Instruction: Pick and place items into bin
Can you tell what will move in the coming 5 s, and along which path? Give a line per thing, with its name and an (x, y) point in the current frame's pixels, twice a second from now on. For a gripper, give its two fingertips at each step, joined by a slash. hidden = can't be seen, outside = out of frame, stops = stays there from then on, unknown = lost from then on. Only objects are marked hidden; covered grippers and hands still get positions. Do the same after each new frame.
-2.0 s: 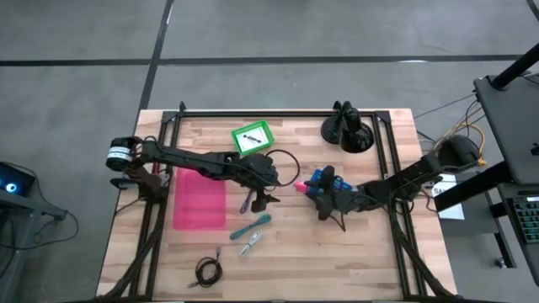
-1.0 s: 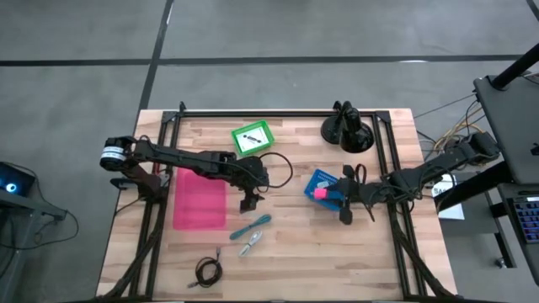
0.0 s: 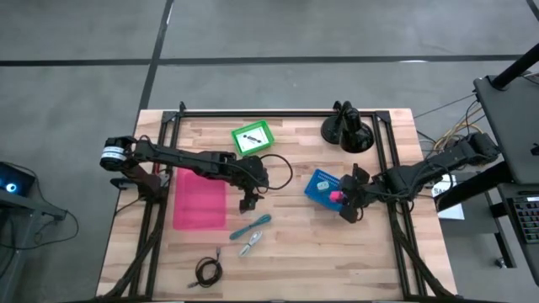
robot's left gripper: (266, 183)/(265, 197) (266, 183)/(265, 197) (266, 183)/(265, 197) (266, 183)/(264, 197) (265, 184)/(264, 197) (264, 183)/(265, 197) (252, 178)/(260, 186) (247, 186)/(256, 192) (248, 193)/(257, 200) (247, 198)/(256, 206) (254, 187)/(262, 195)
robot's right gripper: (337, 201)/(340, 194) (338, 203)/(341, 197) (338, 203)/(341, 196) (334, 203)/(337, 194) (313, 201)/(314, 191) (309, 192)/(310, 181) (304, 190)/(307, 178) (297, 186)/(299, 175) (296, 181)/(299, 170) stops

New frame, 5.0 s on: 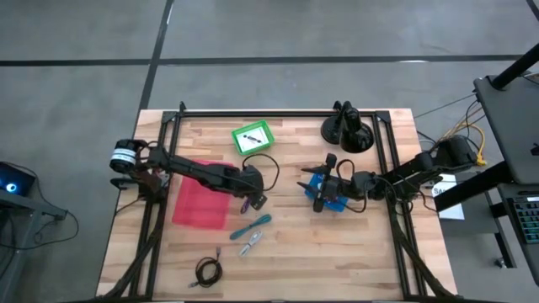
purple bundled cable: (249, 196) (250, 196) (250, 196) (247, 195) (246, 195) (252, 196) (256, 193) (255, 189) (246, 186) (232, 182) (220, 180)
robot's left gripper: (254, 187)/(262, 195) (254, 181)/(263, 188) (254, 180)/(263, 187) (257, 183)/(260, 186) (260, 187)/(260, 187) (267, 191)/(267, 191) (272, 185)/(272, 185) (271, 180)/(271, 180) (261, 175)/(261, 175) (245, 170)/(246, 170) (229, 169)/(229, 169)

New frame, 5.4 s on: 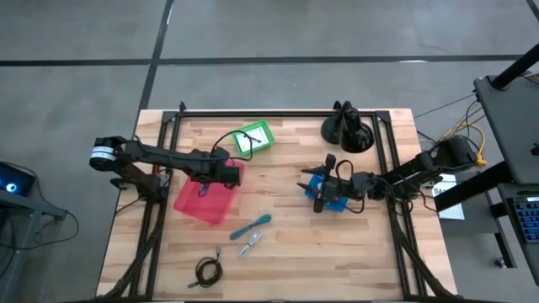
robot's left gripper: (220, 167)/(220, 167) (212, 169)/(212, 169) (212, 169)/(213, 169) (211, 169)/(214, 171) (223, 167)/(227, 170) (262, 181)/(264, 185) (272, 205)/(272, 210) (273, 212)/(273, 217) (274, 211)/(275, 221) stops

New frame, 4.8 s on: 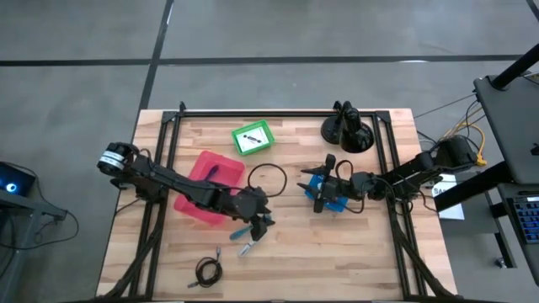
teal bundled cable: (251, 226) (251, 226) (251, 226) (251, 226) (251, 226) (251, 226) (252, 224) (253, 223) (258, 217) (262, 206) (259, 191)
robot's left gripper: (272, 213)/(275, 222) (272, 218)/(275, 229) (269, 226)/(271, 236) (264, 217)/(267, 227) (262, 217)/(265, 227) (262, 218)/(265, 226) (264, 222)/(264, 223) (268, 223)/(269, 224) (273, 218)/(274, 219) (275, 200)/(276, 201) (268, 179)/(269, 180)

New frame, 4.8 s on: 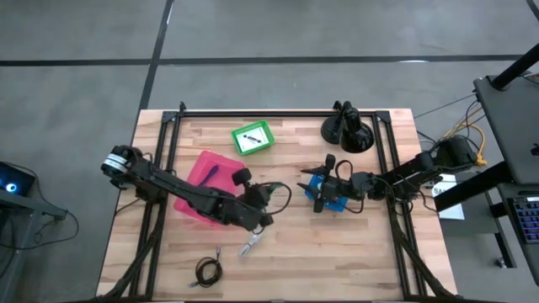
teal bundled cable: (262, 197) (253, 182) (240, 178) (226, 176) (212, 175) (208, 177) (204, 177) stops
robot's left gripper: (273, 187)/(273, 187) (262, 172)/(262, 172) (249, 170)/(249, 171) (230, 161)/(230, 161) (225, 162)/(225, 163) (215, 168)/(216, 168) (210, 165)/(211, 165) (209, 166)/(210, 166) (208, 165)/(212, 167) (212, 165)/(219, 169) (238, 171)/(242, 177)

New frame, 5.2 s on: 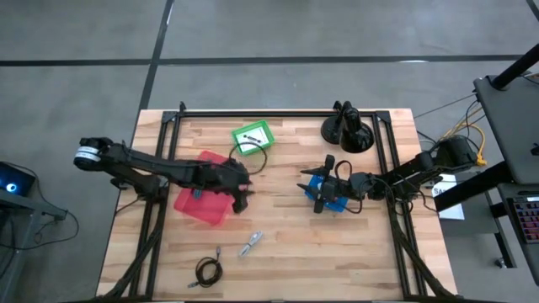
black coiled cable: (208, 271) (208, 271) (208, 271) (208, 271) (208, 271) (207, 274) (206, 278) (213, 251) (222, 217) (231, 183) (221, 171)
robot's left gripper: (252, 183)/(255, 190) (254, 221)/(253, 230) (232, 246)/(235, 252) (212, 264)/(219, 267) (203, 272)/(211, 276) (201, 267)/(207, 272) (202, 274)/(202, 275) (225, 266)/(225, 266) (248, 217)/(248, 217) (241, 174)/(241, 174) (215, 172)/(215, 172)

